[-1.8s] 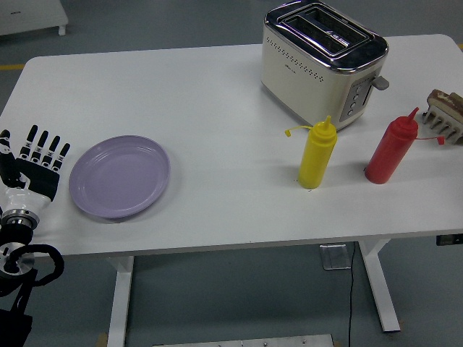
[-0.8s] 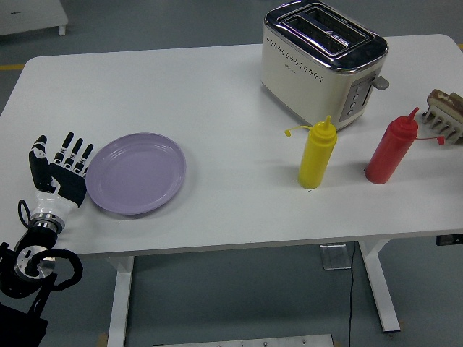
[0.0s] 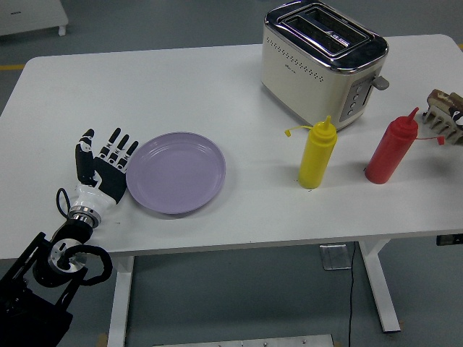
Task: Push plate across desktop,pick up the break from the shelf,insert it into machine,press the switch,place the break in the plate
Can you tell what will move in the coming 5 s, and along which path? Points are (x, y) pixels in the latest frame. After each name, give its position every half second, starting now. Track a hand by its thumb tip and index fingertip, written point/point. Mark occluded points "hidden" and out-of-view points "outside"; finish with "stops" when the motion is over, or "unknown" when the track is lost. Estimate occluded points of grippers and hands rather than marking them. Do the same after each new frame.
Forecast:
purple plate: (176, 173) (209, 179) (225, 184) (229, 186) stops
slice of bread: (449, 111) (449, 111) (449, 111) (449, 108) (448, 86) (442, 39) (415, 6) (367, 2) (333, 5) (323, 12) (327, 20)
left robot hand: (91, 130)/(119, 129) (128, 128)/(155, 128) (145, 125)/(172, 125) (131, 115)/(159, 114) (76, 106)/(108, 101) (16, 114)/(38, 106) (0, 125)/(2, 118) (0, 127)/(1, 119) (0, 127)/(4, 120) (0, 125)/(7, 120) (0, 118)/(11, 121)
right robot hand: (451, 109)/(462, 87) (439, 113)/(457, 86) (438, 111)/(447, 88) (450, 99)/(452, 85) (456, 90)/(458, 76) outside outside outside outside (337, 0)/(336, 0) (337, 0)/(336, 0)

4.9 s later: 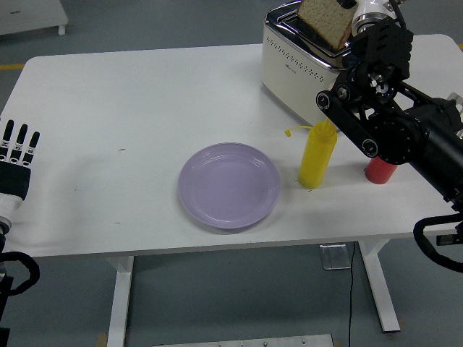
slice of bread: (327, 19) (327, 24) (313, 36) (310, 38) (310, 38) (310, 38) (310, 38) (310, 38) (311, 39) (311, 43) (310, 49)
grey toaster lever: hidden hidden hidden hidden (381, 83) (381, 83) (381, 83) (381, 84) (380, 86) (377, 92) (374, 100)
left robot hand: (0, 118)/(11, 121) (0, 117)/(12, 121) (0, 117)/(10, 119) (0, 118)/(7, 119) (0, 119)/(0, 113) stops
right robot hand: (338, 0)/(336, 0) (332, 2)/(333, 0) (315, 9)/(321, 1) (351, 0)/(354, 0) (399, 0)/(402, 0) (420, 31)/(413, 25) (402, 58)/(395, 56) (390, 76)/(381, 73) (383, 84)/(374, 83) (379, 90)/(371, 89) (374, 99)/(367, 97)

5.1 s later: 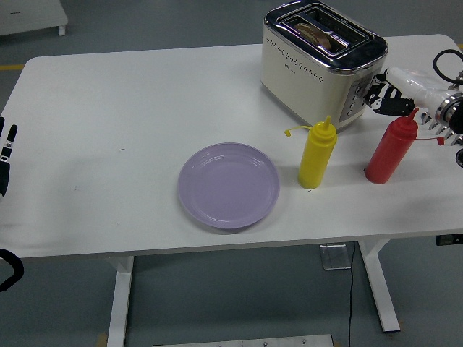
slice of bread: (310, 51) (310, 47) (310, 40) (310, 40) (310, 40) (310, 40) (310, 40) (311, 39) (312, 39) (312, 37) (314, 30)
grey toaster lever: (373, 102) (375, 97) (379, 85) (379, 85) (379, 85) (379, 85) hidden hidden hidden hidden hidden
right robot hand: (373, 100)/(366, 98) (375, 92)/(370, 89) (389, 52)/(395, 43) (378, 11)/(400, 0) (337, 7)/(354, 0) (307, 18)/(321, 1) (295, 28)/(309, 4) (296, 31)/(307, 6) (297, 34)/(308, 7) (301, 29)/(310, 5) (311, 15)/(315, 2)

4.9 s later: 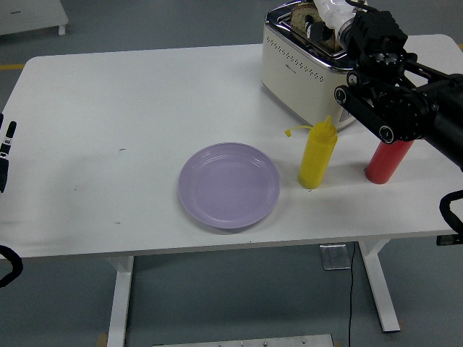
slice of bread: (313, 35) (319, 13) hidden (230, 51) (209, 146) (218, 172) (223, 175) (225, 176) (226, 181) stops
right robot hand: (308, 19)/(313, 3) (320, 0)/(323, 0) outside (231, 23)/(227, 19) (198, 123)/(193, 102) (208, 149)/(204, 131) (215, 152)/(212, 133) (217, 142)/(214, 115) (212, 118)/(207, 73) (284, 23)/(290, 13) outside

